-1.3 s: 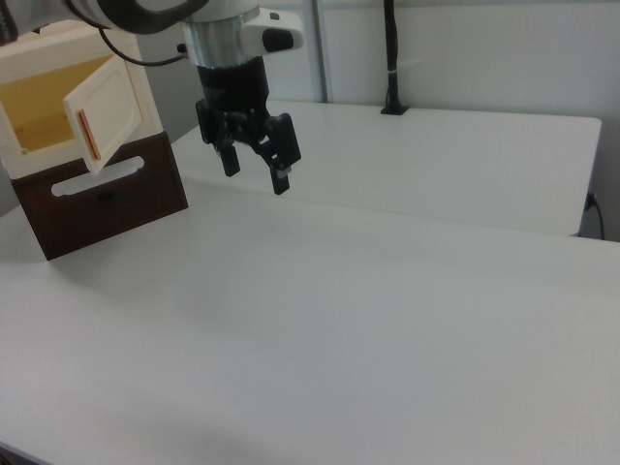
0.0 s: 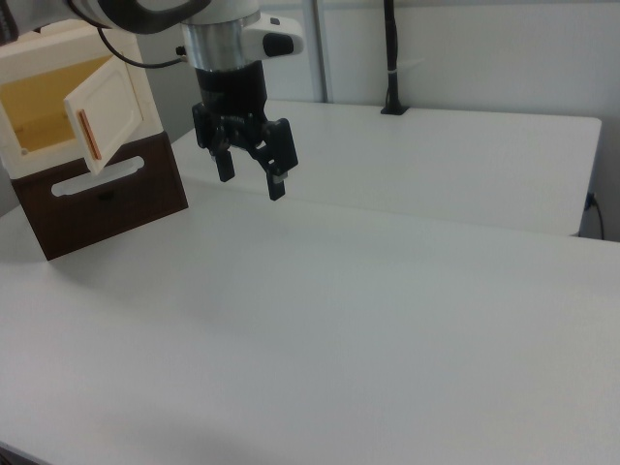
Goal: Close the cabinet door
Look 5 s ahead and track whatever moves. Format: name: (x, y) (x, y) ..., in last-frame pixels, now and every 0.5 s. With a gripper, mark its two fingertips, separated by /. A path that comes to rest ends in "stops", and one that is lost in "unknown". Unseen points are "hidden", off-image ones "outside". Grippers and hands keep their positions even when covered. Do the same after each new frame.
cream cabinet door with orange handle: (105, 112) (105, 112) (105, 112) (105, 112) (105, 112) (105, 112) (97, 111) (86, 109) (76, 107) (73, 105) (72, 104)
gripper: (277, 197)/(231, 181) (275, 203)/(237, 190) (262, 200)/(249, 196) (237, 188)/(233, 187) (190, 154)/(187, 153) (150, 140)/(148, 139) (125, 133)/(122, 131) (87, 150)/(85, 149) (54, 156)/(51, 154) (47, 144)/(44, 142) (47, 138)/(44, 136)

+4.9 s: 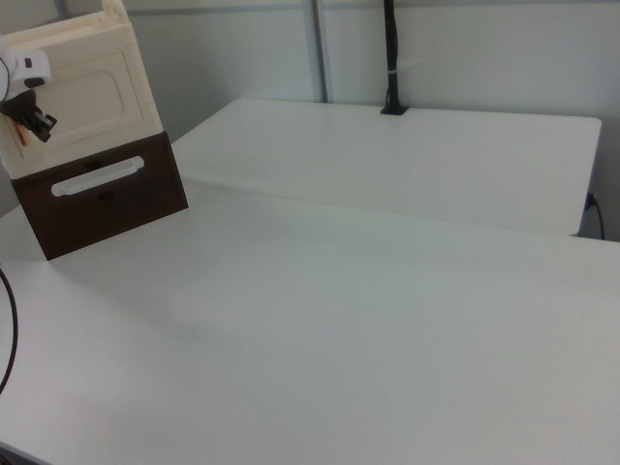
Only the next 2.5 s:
gripper: (46, 138)/(43, 137) (49, 140)/(46, 139) (99, 167)/(95, 166) (179, 189)/(154, 182) (226, 203)/(187, 193) (247, 196)/(205, 186)

